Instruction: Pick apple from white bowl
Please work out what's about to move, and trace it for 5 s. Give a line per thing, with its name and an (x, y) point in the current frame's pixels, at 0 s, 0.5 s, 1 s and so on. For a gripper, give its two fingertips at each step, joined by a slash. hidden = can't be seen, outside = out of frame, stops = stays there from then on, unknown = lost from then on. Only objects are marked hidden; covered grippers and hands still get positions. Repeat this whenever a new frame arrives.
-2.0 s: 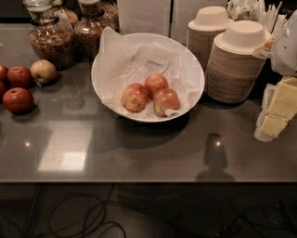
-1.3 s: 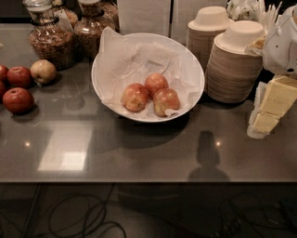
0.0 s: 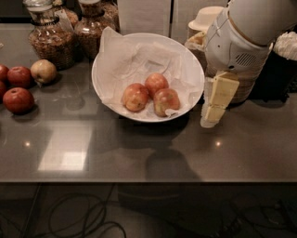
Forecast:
robot gripper: (186, 45)/(207, 125) (173, 42)/(190, 118) (161, 44)/(173, 113) (147, 45)/(160, 111) (131, 50)/(150, 110) (127, 59)/(146, 114) (127, 63)/(145, 116) (129, 63)/(146, 114) (131, 64)/(148, 112) (130, 66)/(147, 111) (129, 67)/(146, 111)

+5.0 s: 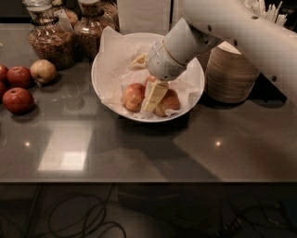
red-yellow apple: (135, 97) (136, 96) (135, 95) (134, 94) (134, 94) (135, 94) (136, 96) (139, 92) (141, 89) (155, 78) (160, 76)
white paper liner: (141, 75) (142, 76) (142, 76) (142, 75) (142, 75) (142, 75) (142, 75) (143, 72) stops
robot gripper: (129, 67)/(146, 111) (129, 63)/(147, 116) (128, 67)/(143, 115) (127, 76)/(136, 111) (126, 79)/(133, 109) (127, 79)/(135, 109) (129, 80)/(136, 108) (133, 75)/(139, 104) (135, 73)/(142, 102) (149, 63)/(156, 94) (154, 61)/(161, 92)

